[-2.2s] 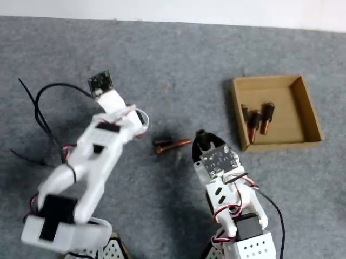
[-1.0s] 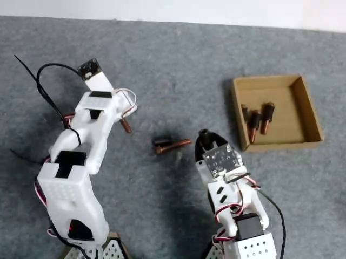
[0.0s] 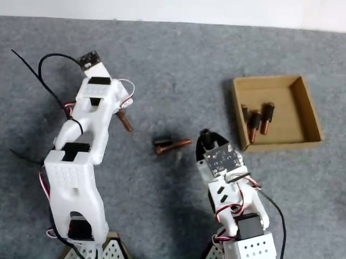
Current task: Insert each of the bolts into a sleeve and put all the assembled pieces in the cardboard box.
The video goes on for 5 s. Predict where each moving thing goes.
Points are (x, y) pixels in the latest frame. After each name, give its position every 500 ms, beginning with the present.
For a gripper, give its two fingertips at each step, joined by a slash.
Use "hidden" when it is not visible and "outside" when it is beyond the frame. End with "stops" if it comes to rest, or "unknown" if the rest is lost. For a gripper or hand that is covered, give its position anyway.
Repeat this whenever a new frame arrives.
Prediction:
copper bolt: (121, 115) (119, 119) (126, 124) (137, 124) (151, 128) (154, 128) (158, 132) (159, 134) (159, 133) (159, 132) (156, 130)
black sleeve: (207, 139) (207, 139) (199, 142) (183, 148) (175, 152) (173, 153) (175, 153) (176, 153) (176, 152) (176, 150) (174, 147)
left gripper: (114, 112)/(122, 107) (111, 114)/(119, 110) (118, 115)/(126, 112) (127, 114)/(136, 110) (140, 117)/(150, 112) (140, 117)/(152, 113) (146, 120)/(157, 116) (147, 121)/(158, 117) (146, 120)/(157, 115) (145, 120)/(156, 115) (142, 119)/(154, 114)
right gripper: (200, 137)/(212, 132) (200, 137)/(212, 132) (191, 140)/(204, 135) (175, 146)/(187, 140) (167, 152)/(179, 144) (165, 153)/(177, 145) (167, 152)/(179, 144) (167, 152)/(179, 144) (167, 152)/(179, 142) (167, 151)/(180, 141) (164, 150)/(178, 138)

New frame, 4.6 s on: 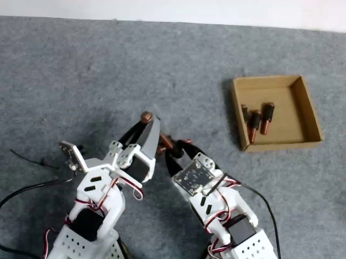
copper bolt: (159, 132) (156, 130) (162, 136) (168, 142) (177, 145) (193, 141) (220, 132) (244, 128) (253, 120) hidden (282, 114)
black sleeve: (176, 150) (173, 147) (172, 147) (172, 147) (178, 145) (191, 139) (220, 130) (244, 125) (253, 117) hidden hidden
left gripper: (145, 120)/(156, 115) (141, 119)/(153, 114) (147, 124)/(159, 120) (153, 129)/(166, 125) (148, 126)/(166, 124) (115, 115)/(128, 106) (114, 120)/(119, 117) (116, 126)/(120, 127) (116, 122)/(121, 124) stops
right gripper: (167, 151)/(180, 140) (164, 150)/(177, 138) (164, 151)/(177, 138) (164, 152)/(179, 138) (171, 149)/(186, 137) (183, 138)/(197, 130) (212, 126)/(227, 122) (237, 120)/(252, 119) (260, 110)/(273, 111) (278, 106)/(292, 108) (265, 110)/(279, 112)

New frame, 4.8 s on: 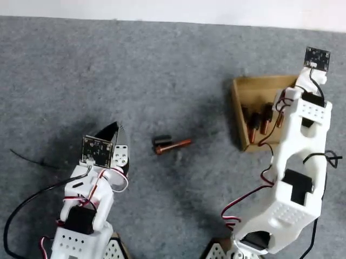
copper bolt: (283, 112) (281, 116) (278, 119) (276, 122) stops
left gripper: (116, 122)/(121, 124) (113, 121)/(117, 123) (109, 121)/(114, 123) (102, 119)/(107, 121) (81, 114)/(87, 115) (77, 113)/(83, 114) stops
right gripper: (277, 106)/(292, 110) (245, 116)/(261, 115) (214, 125)/(229, 121) (185, 134)/(200, 126) (167, 142)/(180, 132) (158, 146)/(170, 134) (156, 147)/(167, 135) (157, 146)/(166, 136) (159, 146)/(167, 136) (163, 145)/(172, 136) (168, 145)/(176, 136)

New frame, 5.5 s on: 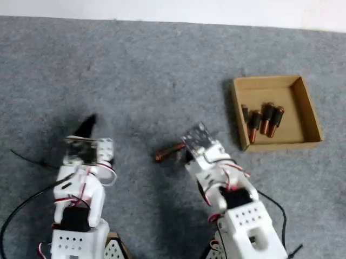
copper bolt: (171, 151) (171, 151) (171, 151) (171, 151) (171, 151) (170, 151) (164, 152) (141, 151) (127, 149) stops
left gripper: (95, 114)/(107, 118) (132, 133)/(145, 143) (156, 140)/(166, 153) (160, 143)/(168, 157) (160, 144)/(166, 159) (157, 146)/(160, 160) (152, 147)/(154, 159) (132, 146)/(133, 157) (120, 141)/(121, 153) (116, 135)/(123, 140) (111, 129)/(126, 126)
right gripper: (188, 153)/(198, 146) (210, 149)/(223, 145) stops

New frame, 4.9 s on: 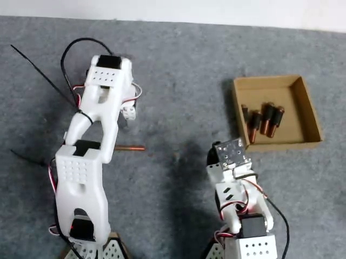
copper bolt: (127, 148) (127, 148) (127, 148) (127, 148) (127, 146) (127, 143) (128, 142) (128, 139) (129, 136) (128, 134) (122, 135)
left gripper: (111, 128)/(125, 126) (112, 133)/(127, 128) (113, 139)/(127, 133) (112, 145)/(128, 139) (113, 148)/(128, 141) (114, 144)/(130, 137) (115, 139)/(131, 132) (115, 138)/(130, 131) (115, 138)/(130, 129) (115, 137)/(129, 128) (111, 136)/(122, 127)

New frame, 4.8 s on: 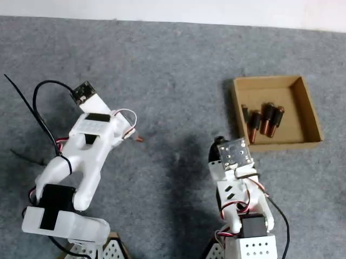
copper bolt: (126, 133) (115, 137) (112, 138) (106, 141) (117, 138) (122, 131) (130, 130) (141, 132) (143, 134) (145, 136) (147, 139)
black sleeve: (221, 146) (221, 146) (221, 146) (221, 146) (201, 151) (174, 160) (166, 163) stops
left gripper: (115, 136)/(128, 127) (105, 137)/(115, 128) (104, 136)/(111, 130) (98, 138)/(105, 132) (109, 133)/(117, 128) (114, 126)/(123, 121) (123, 125)/(132, 120) (134, 127)/(143, 122) (135, 128)/(144, 124) (137, 130)/(146, 125) (139, 132)/(149, 128)
right gripper: (213, 145)/(227, 141) (213, 145)/(227, 141) (213, 145)/(227, 141) (213, 145)/(227, 141) (193, 151)/(205, 145) (166, 160)/(177, 152) (157, 163)/(168, 154) stops

